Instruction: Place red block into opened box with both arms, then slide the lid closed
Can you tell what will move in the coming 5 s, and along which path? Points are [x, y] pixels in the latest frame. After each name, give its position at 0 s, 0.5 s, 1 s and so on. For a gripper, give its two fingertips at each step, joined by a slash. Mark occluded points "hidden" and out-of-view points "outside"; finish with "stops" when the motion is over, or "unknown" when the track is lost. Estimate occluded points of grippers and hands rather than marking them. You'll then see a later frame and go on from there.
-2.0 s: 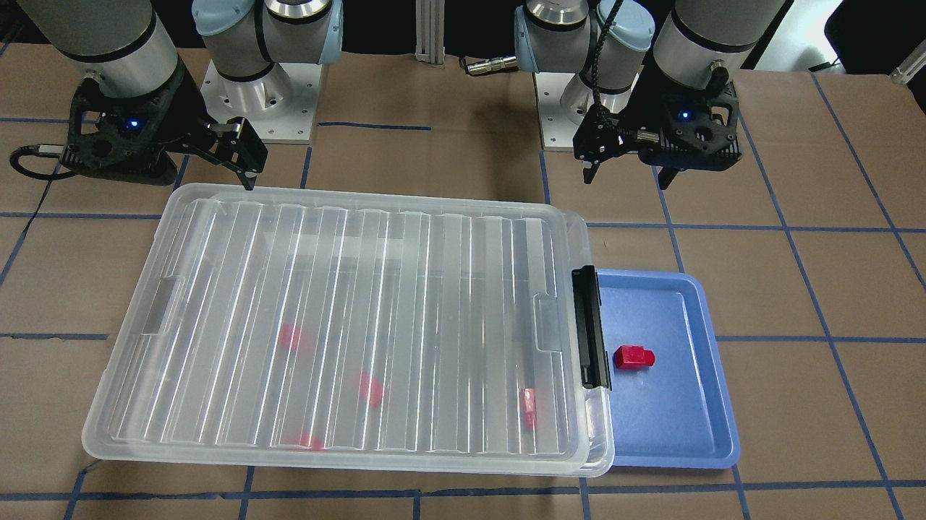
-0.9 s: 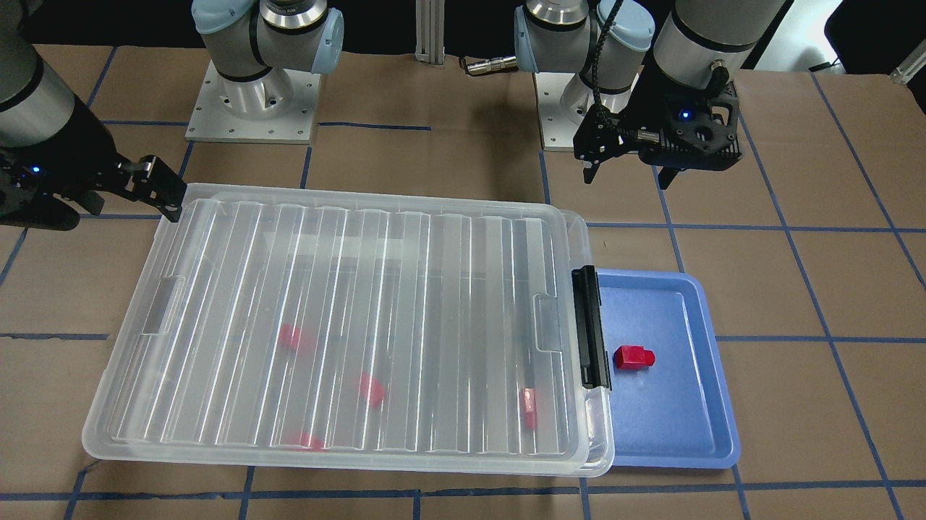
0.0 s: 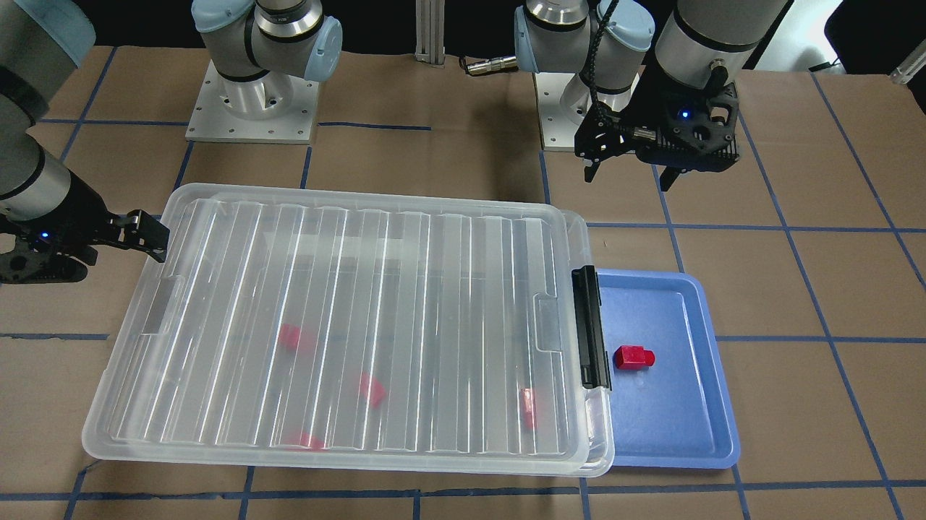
clear plastic lid: [349, 328] [346, 328] [310, 327] [273, 326] [250, 327] [227, 327] [210, 328] stops
red block: [634, 357] [634, 357] [634, 357] [634, 357] [634, 357] [634, 357] [634, 357] [634, 357] [641, 344] [650, 329] [607, 297]
robot's left gripper: [658, 187]/[590, 178] [659, 200]/[595, 171] [670, 224]/[626, 174] [688, 249]/[668, 192] [716, 297]/[701, 240] [691, 350]/[680, 295] [658, 384]/[651, 331] [640, 390]/[634, 341] [635, 376]/[633, 354] [652, 346]/[648, 326] [628, 305]/[624, 284]
robot's right gripper: [162, 256]/[97, 258] [162, 262]/[98, 267] [137, 266]/[72, 272] [85, 260]/[17, 265] [42, 258]/outside [10, 279]/outside [6, 280]/outside [8, 255]/outside [66, 223]/outside [182, 195]/[114, 185] [244, 185]/[177, 174]

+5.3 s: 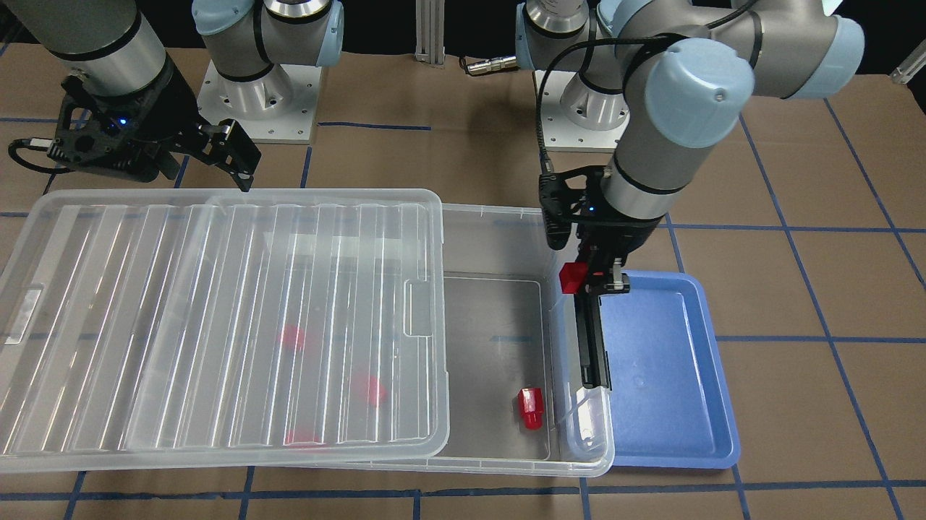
red block: [577, 277] [534, 303] [503, 323] [502, 332] [501, 340] stops
robot's left gripper: [586, 294]/[581, 272] [521, 311]/[519, 290] [504, 339]/[502, 319] [500, 349]/[499, 328] [507, 355]/[503, 308] [530, 299]/[520, 246] [563, 251]/[527, 199] [607, 228]/[542, 201] [651, 201]/[580, 193] [670, 185]/[601, 182] [668, 183]/[599, 181]
robot's right gripper: [246, 185]/[179, 173] [245, 186]/[178, 174] [245, 186]/[178, 175] [246, 186]/[178, 175] [246, 186]/[178, 175] [220, 193]/[151, 185] [92, 207]/[21, 207] outside outside outside [8, 280]/outside

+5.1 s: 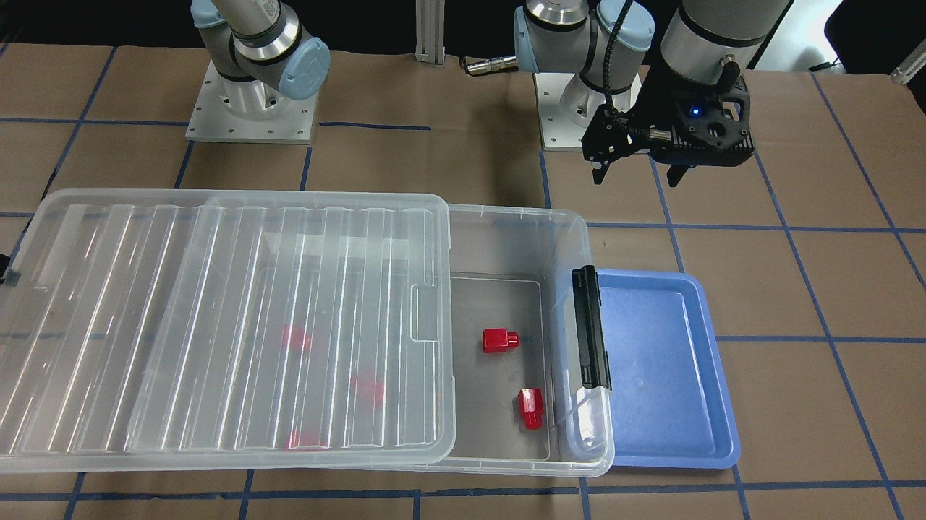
clear plastic lid: [217, 329] [242, 330] [267, 331] [291, 332] [316, 334] [340, 335] [347, 335] stops
robot's right gripper: [13, 280]/outside [38, 277]/outside [62, 276]/[1, 277] [89, 274]/[27, 277] [113, 274]/[49, 278] [128, 274]/[64, 280] [139, 276]/[74, 283] [107, 273]/[34, 278] [130, 225]/[53, 224] [238, 200]/[164, 195] [254, 196]/[181, 192]

